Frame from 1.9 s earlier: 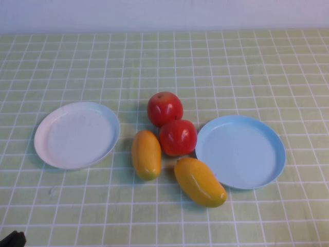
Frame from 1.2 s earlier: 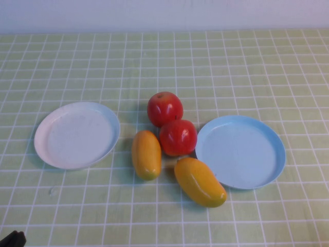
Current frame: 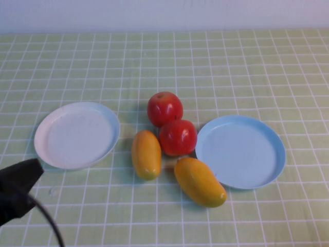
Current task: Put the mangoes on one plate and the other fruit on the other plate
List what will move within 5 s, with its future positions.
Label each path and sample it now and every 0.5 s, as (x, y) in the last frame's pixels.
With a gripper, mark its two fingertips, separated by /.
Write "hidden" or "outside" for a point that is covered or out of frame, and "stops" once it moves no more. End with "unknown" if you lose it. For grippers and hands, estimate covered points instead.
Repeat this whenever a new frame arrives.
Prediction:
red apple: (178, 137) (178, 137) (178, 137) (178, 137) (178, 137) (178, 138) (179, 139) (176, 133) (160, 107) (125, 109) (67, 144)
red apple: (165, 110) (165, 110) (165, 110) (165, 110) (165, 110) (165, 110) (164, 112) (164, 114) (164, 115) (165, 117) (166, 118)
orange-yellow mango: (147, 155) (147, 155) (147, 155) (147, 155) (147, 155) (147, 155) (147, 155) (146, 155) (146, 155) (149, 154) (155, 154)
robot's left gripper: (34, 170)/(34, 170) (98, 126)/(98, 126) (146, 85)/(146, 85) (193, 110)/(193, 110) (173, 134)/(173, 134) (170, 123)/(175, 151) (176, 121)/(179, 150) (183, 123)/(184, 151) (181, 121)/(183, 147) (74, 79)/(97, 97) (57, 128)/(82, 143)

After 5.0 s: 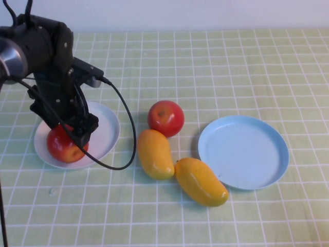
red apple: (67, 144) (61, 125) (69, 114) (90, 115) (81, 131) (68, 129) (59, 115) (57, 106) (59, 107) (58, 131) (61, 144)
robot's left gripper: (57, 128)/(82, 143) (44, 100)/(75, 116) (53, 92)/(83, 110) (85, 94)/(113, 108) (64, 120)/(94, 120) (54, 135)/(84, 136) (51, 119)/(80, 125) (51, 92)/(83, 103) (55, 97)/(83, 107) (53, 85)/(84, 98) (102, 81)/(132, 93)

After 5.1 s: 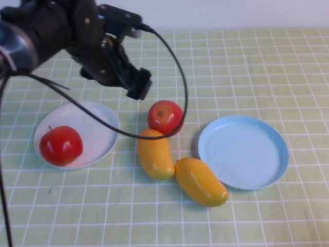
red apple: (61, 146) (52, 142) (57, 145) (55, 143) (58, 145) (57, 145) (55, 144) (52, 142) (50, 137) (52, 140) (54, 143)
red apple: (166, 118) (166, 118) (166, 118) (166, 118) (160, 115) (132, 103) (109, 105) (94, 131) (95, 130) (95, 133) (95, 137)
robot's left gripper: (113, 81)/(142, 94) (151, 87)/(178, 100) (153, 91)/(178, 106) (153, 103)/(178, 118) (155, 104)/(179, 118) (149, 96)/(171, 111) (84, 86)/(109, 102) (79, 109)/(105, 128) (77, 95)/(106, 114) (57, 118)/(61, 120) (13, 157)/(13, 157)

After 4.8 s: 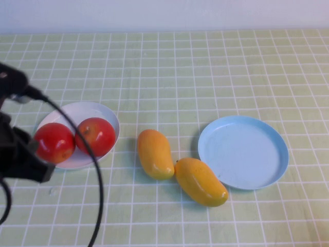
robot's left gripper: (30, 147)/(30, 147) (2, 149)/(3, 149) outside outside outside stops
robot's right gripper: outside outside outside outside outside outside outside outside outside (227, 182)/(229, 181) (194, 195)/(222, 174)

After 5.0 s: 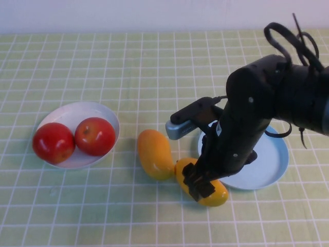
yellow mango: (201, 182) (212, 168) (224, 154) (235, 139) (235, 152) (243, 150) (255, 146) (253, 147) (242, 151) (246, 149) (252, 147)
orange-yellow mango: (155, 154) (156, 155) (157, 155) (157, 155) (163, 155) (160, 155) (161, 155) (155, 156) (174, 133) (211, 135) (234, 140)
robot's right gripper: (194, 195)/(222, 174) (185, 196)/(212, 177) (185, 192)/(205, 178) (221, 145)/(245, 137) (216, 155)/(247, 147) (174, 132)/(211, 126) (140, 150)/(175, 144) (135, 160)/(165, 156) (152, 136)/(182, 127) (214, 119)/(245, 111) (215, 152)/(243, 142)

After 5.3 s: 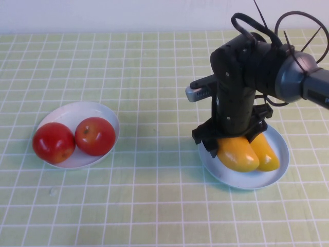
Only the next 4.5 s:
yellow mango: (257, 146) (266, 143) (266, 143) (265, 142) (264, 141) (264, 140) stops
orange-yellow mango: (235, 147) (237, 140) (232, 147) (229, 151) stops
robot's right gripper: (214, 152)/(243, 142) (214, 144)/(244, 133) (214, 147)/(246, 135) (210, 150)/(243, 136) (255, 134)/(256, 133) (290, 147)/(290, 147) outside outside outside outside

